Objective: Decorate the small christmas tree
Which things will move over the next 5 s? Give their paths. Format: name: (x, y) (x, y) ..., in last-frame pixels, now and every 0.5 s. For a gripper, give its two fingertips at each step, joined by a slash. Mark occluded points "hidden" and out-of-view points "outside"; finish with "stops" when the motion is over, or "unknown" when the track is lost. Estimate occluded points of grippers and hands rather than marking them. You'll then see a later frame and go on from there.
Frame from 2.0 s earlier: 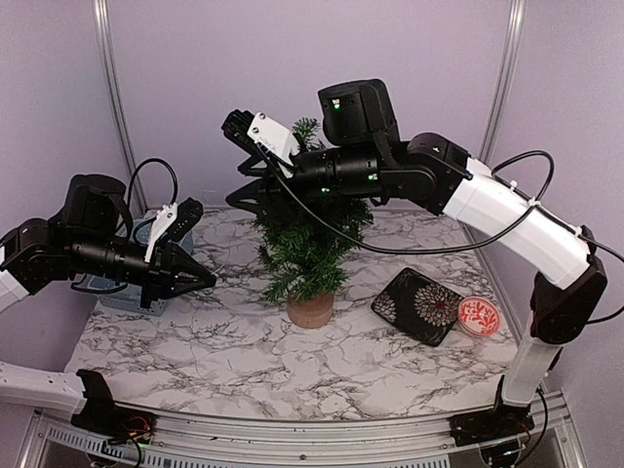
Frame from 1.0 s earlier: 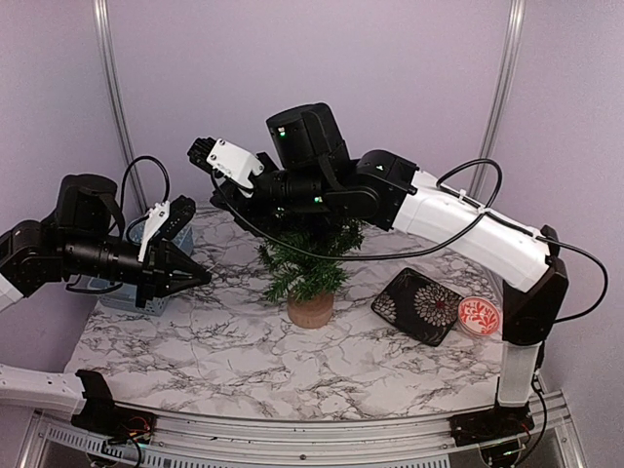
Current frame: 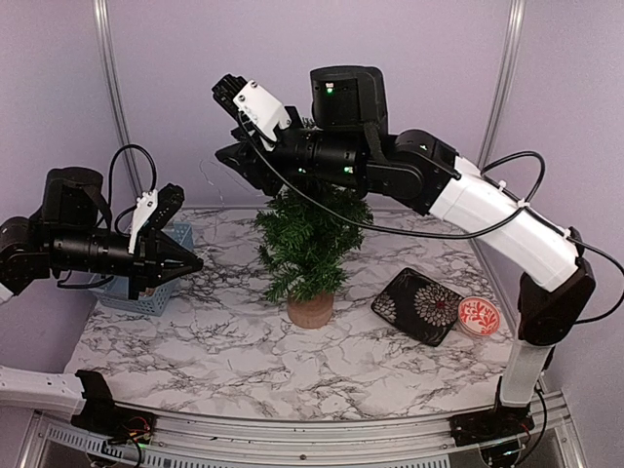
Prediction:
thin wire fairy light string: (216, 238) (215, 244) (218, 223) (217, 153) (233, 146) (267, 132) (293, 132) (291, 150) (268, 156) (277, 173) (279, 186)
robot's left gripper: (202, 265)/(202, 265) (203, 267)/(203, 267) (193, 242)/(193, 242) (200, 157)/(200, 157) (227, 113)/(227, 113) (252, 87)/(252, 87) (276, 86)/(276, 86) (271, 120)/(271, 120) (235, 146)/(235, 146) (238, 170)/(238, 170) (242, 194)/(242, 194)
robot's right gripper: (218, 158)/(234, 138) (210, 192)/(218, 179) (232, 179)/(232, 178) (283, 172)/(283, 172) (324, 166)/(325, 166) (338, 162)/(338, 162) (353, 153)/(353, 153) (348, 170)/(349, 170) (345, 180)/(345, 180) (347, 188)/(347, 188) (345, 192)/(345, 192)

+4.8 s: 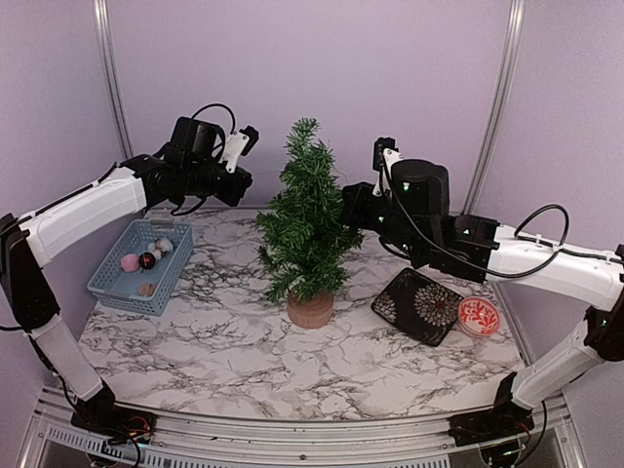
thin wire fairy light string: (283, 185) (271, 187) (277, 198) (286, 208) (289, 211) (284, 213) stops
robot's left gripper: (248, 182)/(248, 182) (229, 203)/(229, 203) (245, 214)/(245, 214) (276, 249)/(276, 249) (273, 236)/(273, 236) (244, 226)/(256, 240) (199, 247)/(222, 257) (175, 284)/(200, 280) (202, 322)/(220, 329) (233, 319)/(244, 337) (253, 329)/(254, 330)
robot's right gripper: (346, 190)/(346, 191) (342, 192)/(346, 194) (342, 193)/(345, 194) (337, 198)/(339, 198) (333, 201)/(334, 201) (339, 194)/(346, 196) (343, 180)/(365, 185) (354, 182)/(386, 185) (359, 218)/(384, 211) (358, 251)/(378, 240) (359, 264)/(377, 253)

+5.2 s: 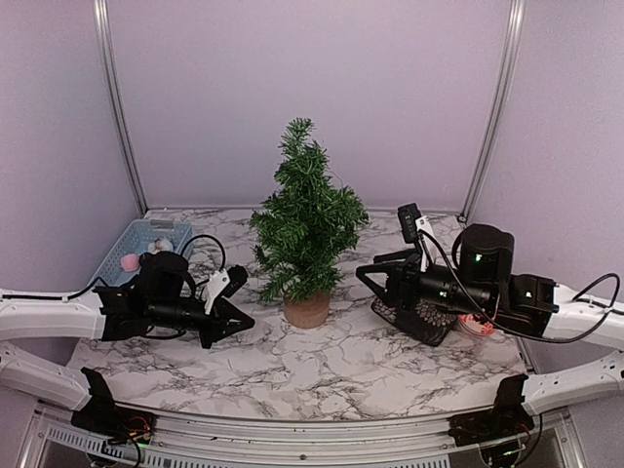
thin wire fairy light string: (283, 214) (274, 204) (272, 202) (273, 202) (277, 200) (285, 198) (287, 203) stops
robot's left gripper: (253, 324)/(253, 324) (256, 292)/(256, 292) (263, 286)/(263, 286) (268, 280)/(268, 280) (254, 266)/(259, 282) (246, 294)/(252, 318) (266, 308)/(268, 338) (277, 301)/(278, 325) (280, 306)/(281, 319) (284, 306)/(285, 314) (281, 302)/(283, 322)
robot's right gripper: (357, 272)/(374, 262) (300, 313)/(313, 295) (264, 301)/(273, 285) (258, 300)/(260, 295) (265, 283)/(266, 283) (271, 265)/(271, 265) (263, 254)/(263, 254) (261, 252)/(261, 252) stops

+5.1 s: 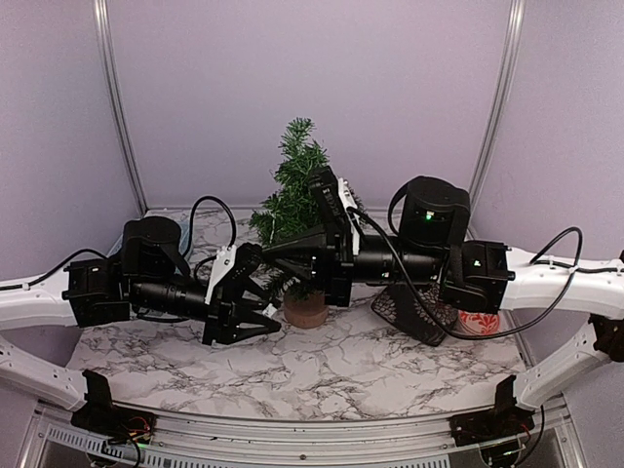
robot's left gripper: (280, 307)/(280, 328) (283, 313)/(281, 330) (284, 312)/(281, 334) (285, 313)/(281, 336) (284, 318)/(280, 340) (282, 322)/(278, 344) (280, 329)/(278, 340) (280, 329)/(278, 342) (282, 330)/(278, 348) (282, 325)/(278, 347) (283, 322)/(281, 337)
robot's right gripper: (263, 256)/(263, 256) (262, 267)/(262, 267) (262, 270)/(262, 269) (262, 272)/(262, 271) (263, 276)/(263, 276) (263, 279)/(263, 279) (265, 278)/(265, 277) (267, 272)/(267, 272) (273, 259)/(273, 259) (273, 261)/(273, 260) (269, 267)/(269, 267)

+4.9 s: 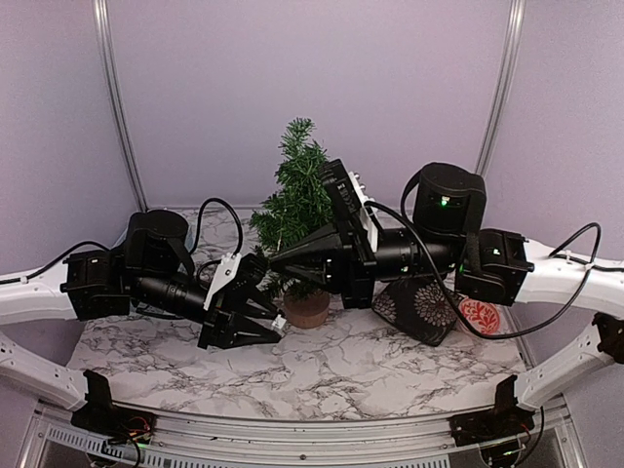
thin wire fairy light string: (290, 212) (288, 212) (290, 209) (302, 209) (319, 213) (313, 231) (289, 229) (282, 229) (275, 229) (275, 228) (273, 223)
robot's left gripper: (283, 319)/(280, 340) (284, 327)/(282, 337) (283, 317)/(281, 336) (286, 286)/(285, 311) (297, 273)/(296, 297) (280, 271)/(283, 294) (208, 201)/(224, 204) (242, 185)/(258, 181) (254, 211)/(257, 211) (248, 201)/(248, 201) (248, 201)/(248, 201)
robot's right gripper: (271, 265)/(271, 265) (269, 268)/(269, 267) (274, 259)/(274, 259) (286, 256)/(286, 255) (322, 265)/(322, 265) (318, 320)/(318, 320) (276, 317)/(276, 317) (275, 327)/(276, 327) (277, 326)/(277, 326) (279, 313)/(280, 313) (274, 303)/(274, 303)

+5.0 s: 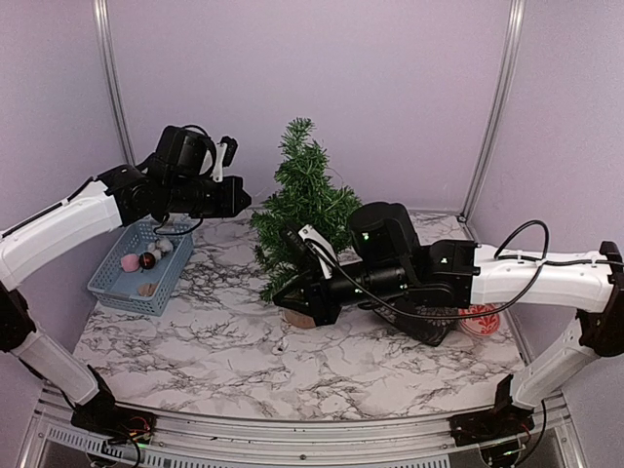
thin wire fairy light string: (273, 222) (275, 232) (290, 242) (297, 239) (302, 236) (302, 236) (301, 238) (301, 239) (303, 238) stops
robot's left gripper: (248, 201)/(248, 201) (238, 223)/(238, 223) (250, 231)/(250, 231) (247, 229)/(257, 229) (249, 202)/(259, 219) (328, 262)/(329, 288) (333, 272)/(332, 290) (333, 274)/(333, 274) (337, 272)/(337, 272) (340, 267)/(340, 267) (340, 263)/(340, 263)
robot's right gripper: (274, 302)/(274, 302) (283, 310)/(283, 310) (318, 302)/(318, 302) (348, 286)/(349, 286) (351, 277)/(351, 277) (344, 285)/(344, 284) (339, 289)/(339, 289) (341, 298)/(348, 290) (366, 308)/(375, 295) (348, 312)/(355, 301) (354, 303)/(354, 302)

